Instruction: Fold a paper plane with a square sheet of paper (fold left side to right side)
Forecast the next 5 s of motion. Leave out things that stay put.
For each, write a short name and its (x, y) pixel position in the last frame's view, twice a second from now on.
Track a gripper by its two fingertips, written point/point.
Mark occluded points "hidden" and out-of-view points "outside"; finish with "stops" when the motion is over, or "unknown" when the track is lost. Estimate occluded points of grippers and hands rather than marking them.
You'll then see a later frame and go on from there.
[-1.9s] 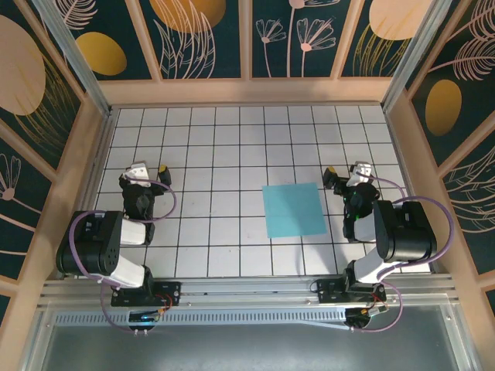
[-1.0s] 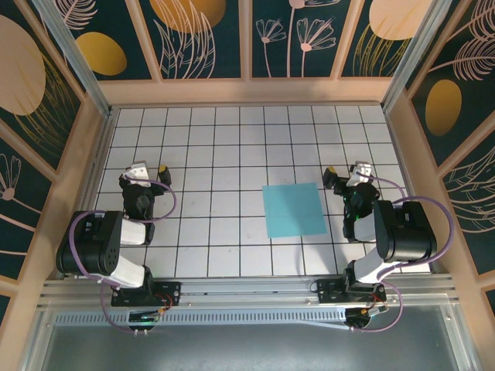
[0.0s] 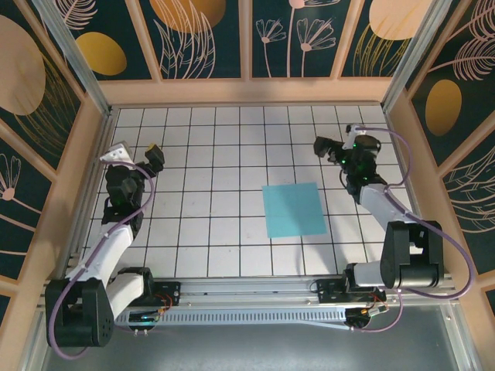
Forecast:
light blue square paper: (294, 209) (294, 209) (294, 209) (286, 209) (263, 199) (253, 195) stops
robot's left gripper: (126, 156)/(152, 146) (151, 187)/(169, 174) (158, 193)/(175, 179) (159, 193)/(175, 179) (159, 192)/(175, 179) (160, 191)/(176, 178) (174, 187)/(189, 176) (201, 187)/(211, 181) (228, 194)/(235, 191) (230, 203)/(238, 200) (231, 203)/(238, 199)
robot's right gripper: (320, 139)/(344, 144) (290, 169)/(313, 173) (284, 184)/(306, 188) (272, 189)/(292, 192) (253, 177)/(271, 183) (241, 173)/(260, 178) (242, 171)/(264, 175) (256, 165)/(279, 166) (255, 165)/(278, 166) (254, 169)/(277, 170) (249, 174)/(270, 173)

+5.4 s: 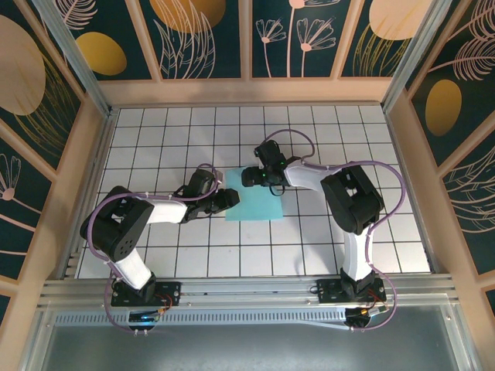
light blue square paper: (253, 194) (256, 192) (260, 190) (269, 169) (267, 163) (268, 168) (258, 175) (250, 172) (252, 169) (250, 178) (246, 191)
robot's left gripper: (231, 202)/(239, 199) (229, 200)/(240, 195) (210, 179)/(227, 173) (207, 167)/(223, 164) (208, 167)/(223, 164) (215, 161)/(228, 163) (224, 159)/(232, 168) (235, 169)/(237, 174) (235, 170)/(235, 170) (232, 187)/(232, 187) (227, 197)/(227, 197)
robot's right gripper: (247, 181)/(265, 179) (251, 183)/(261, 182) (257, 175)/(264, 176) (269, 149)/(272, 150) (268, 148)/(270, 148) (268, 151)/(268, 151) (257, 166)/(256, 164) (253, 164)/(253, 162) (257, 159)/(258, 157) (271, 155)/(280, 155) (272, 179)/(272, 179)

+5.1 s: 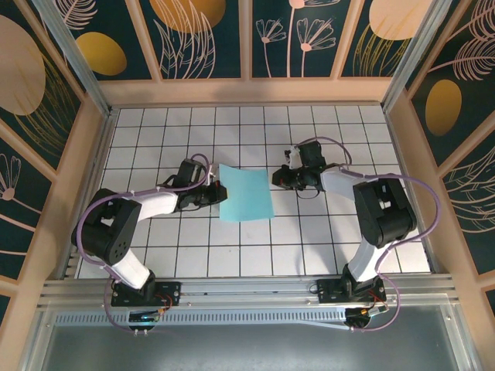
light blue square paper: (245, 194) (246, 192) (247, 192) (250, 191) (254, 190) stops
robot's left gripper: (227, 195)/(227, 195) (228, 193)/(228, 193) (227, 191)/(235, 189) (238, 183)/(248, 181) (245, 186)/(251, 184) (248, 188)/(249, 188) (248, 188)/(249, 188) (249, 188)/(249, 188) (242, 182)/(250, 181) (237, 185)/(248, 184) (242, 187)/(253, 185)
robot's right gripper: (272, 182)/(272, 182) (268, 192)/(268, 192) (269, 193)/(270, 193) (269, 193)/(269, 193) (268, 193)/(268, 193) (267, 190)/(267, 190) (262, 177)/(269, 180) (255, 185)/(260, 188) (259, 185)/(259, 185) (265, 188)/(265, 188) (266, 188)/(266, 188)

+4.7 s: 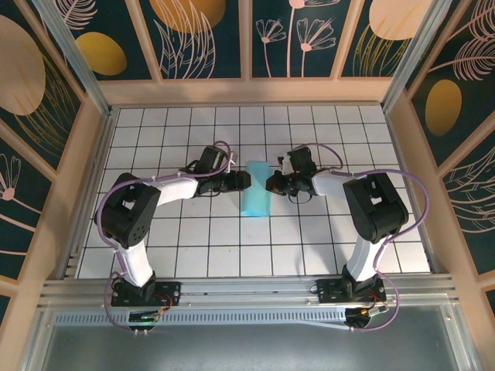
robot's left gripper: (239, 185)/(250, 183) (243, 188)/(253, 186) (244, 191)/(253, 190) stops
robot's right gripper: (266, 188)/(266, 188) (266, 189)/(266, 189) (266, 190)/(266, 190) (267, 185)/(276, 187) (279, 175)/(289, 177) stops

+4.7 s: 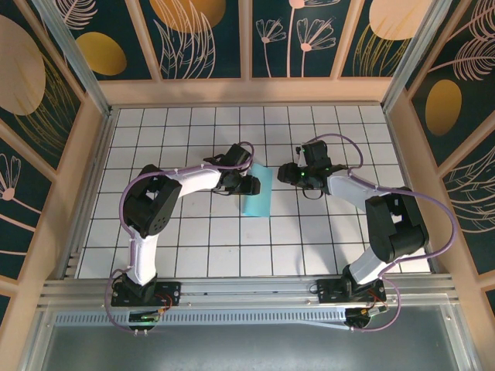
robot's left gripper: (244, 191)/(256, 191) (244, 191)/(256, 192) (244, 191)/(256, 192) (244, 191)/(256, 192) (244, 190)/(256, 191) (231, 181)/(248, 181) (251, 177)/(254, 177) (252, 186)/(253, 186) (248, 190)/(249, 190) (246, 191)/(248, 191) (238, 190)/(239, 190)
robot's right gripper: (280, 175)/(291, 178) (280, 177)/(290, 180) (273, 185)/(273, 185) (268, 193)/(268, 193) stops

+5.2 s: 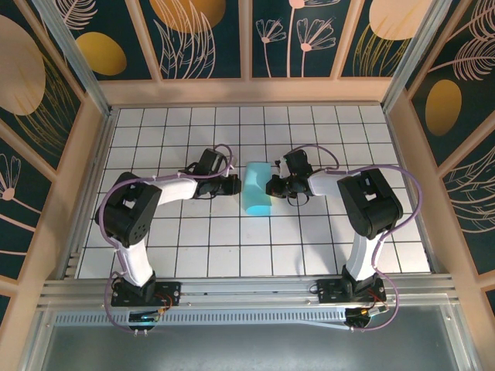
robot's left gripper: (240, 188)/(240, 188) (252, 191)/(252, 191) (250, 194)/(250, 194) (250, 194)/(250, 194) (250, 194)/(251, 194) (250, 194)/(251, 194) (246, 200)/(246, 200) (242, 206)/(243, 206) (249, 191)/(250, 191) (250, 201)/(250, 201) (247, 209)/(247, 209)
robot's right gripper: (267, 192)/(267, 192) (267, 192)/(267, 192) (267, 192)/(267, 192) (267, 192)/(267, 192) (258, 180)/(258, 180) (256, 185)/(256, 185) stops

